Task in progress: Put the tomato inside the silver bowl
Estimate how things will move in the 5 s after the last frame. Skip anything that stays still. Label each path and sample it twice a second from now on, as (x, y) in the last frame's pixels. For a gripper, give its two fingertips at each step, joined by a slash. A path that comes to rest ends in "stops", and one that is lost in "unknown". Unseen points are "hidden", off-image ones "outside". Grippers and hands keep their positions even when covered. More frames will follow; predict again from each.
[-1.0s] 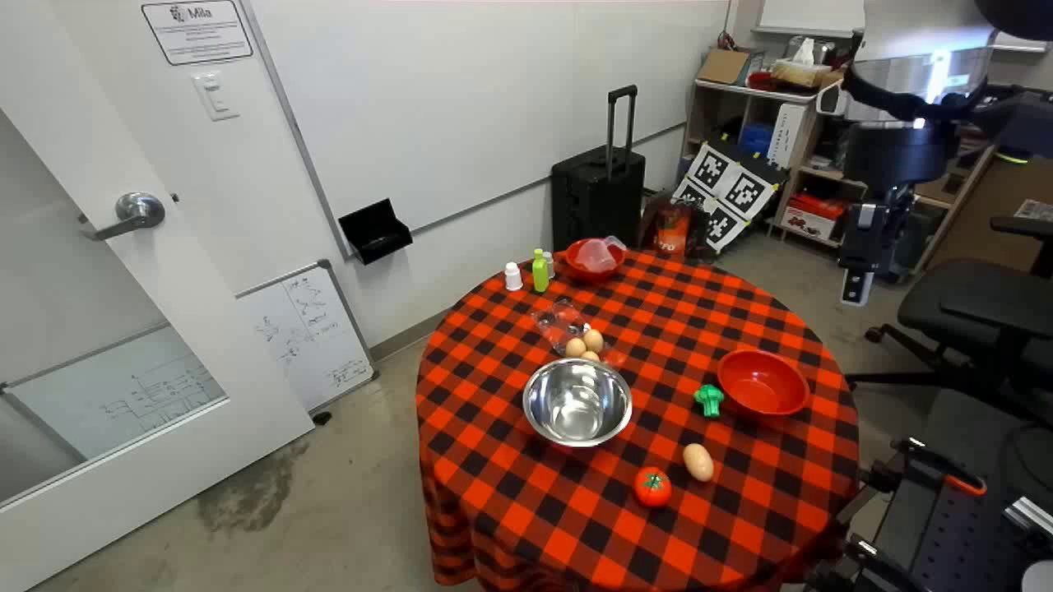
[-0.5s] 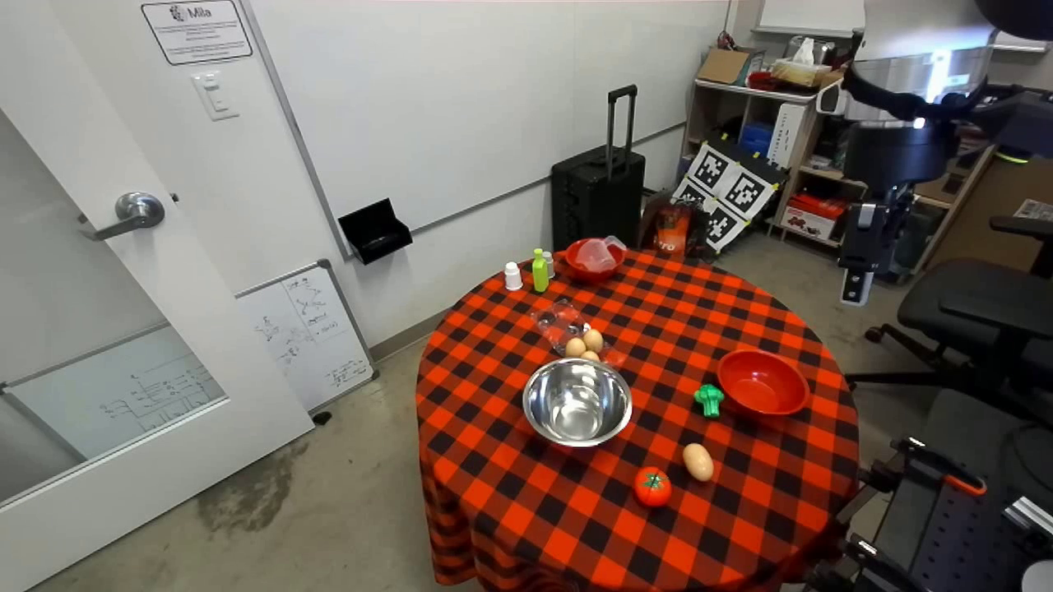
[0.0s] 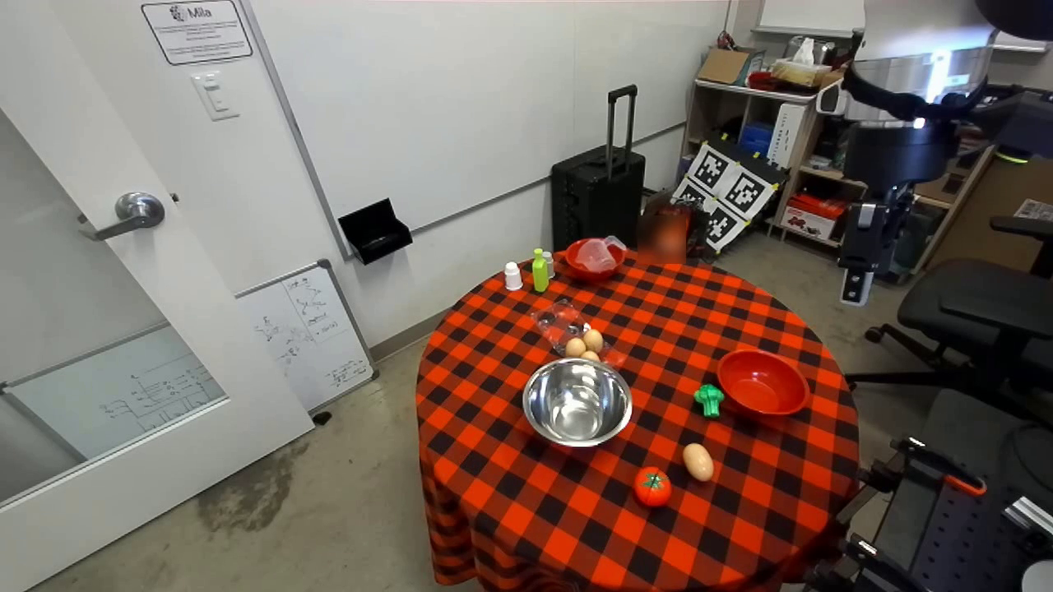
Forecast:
gripper: (873, 269)/(850, 299) (872, 270)/(849, 301) (814, 335)/(797, 376) (742, 415)/(722, 460) (703, 451)/(671, 493) (696, 455)/(662, 497) (685, 451)/(651, 490) (675, 450)/(640, 485) (684, 463)/(650, 498) (682, 468)/(648, 502) (678, 476)/(646, 507)

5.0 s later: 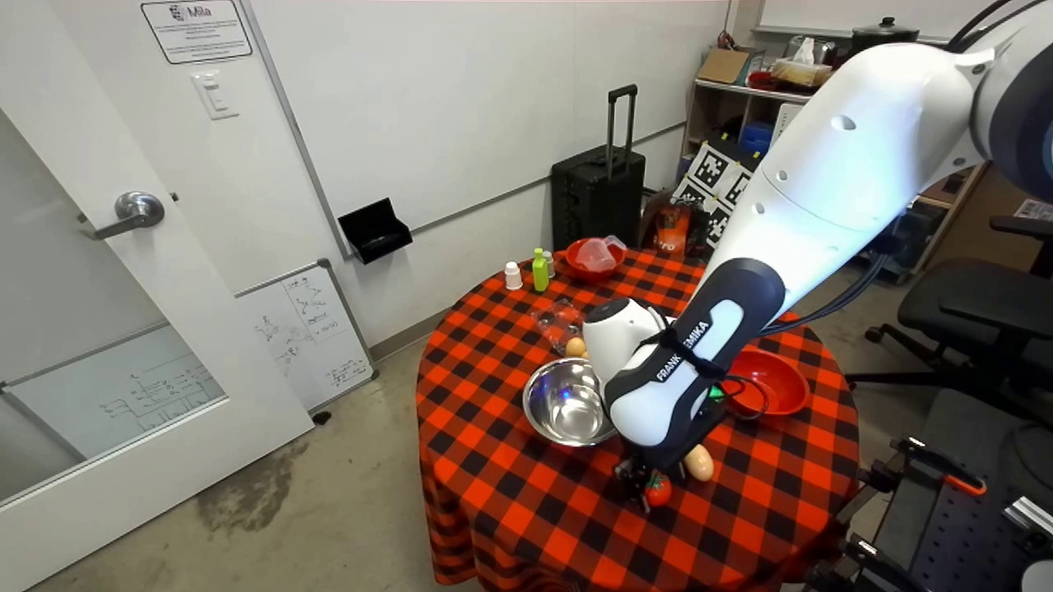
red tomato: (653, 487) (648, 483) (641, 476) (628, 444) (618, 421) (597, 409) (582, 407) stops
gripper: (678, 476)/(646, 507) (671, 484)/(649, 505) (655, 470)/(632, 491) (645, 441)/(623, 463) (635, 413)/(614, 435) (613, 402)/(592, 423) (600, 404)/(580, 424) (593, 406)/(573, 426) (594, 403)/(569, 427) (593, 396)/(563, 424) (585, 378)/(554, 406)

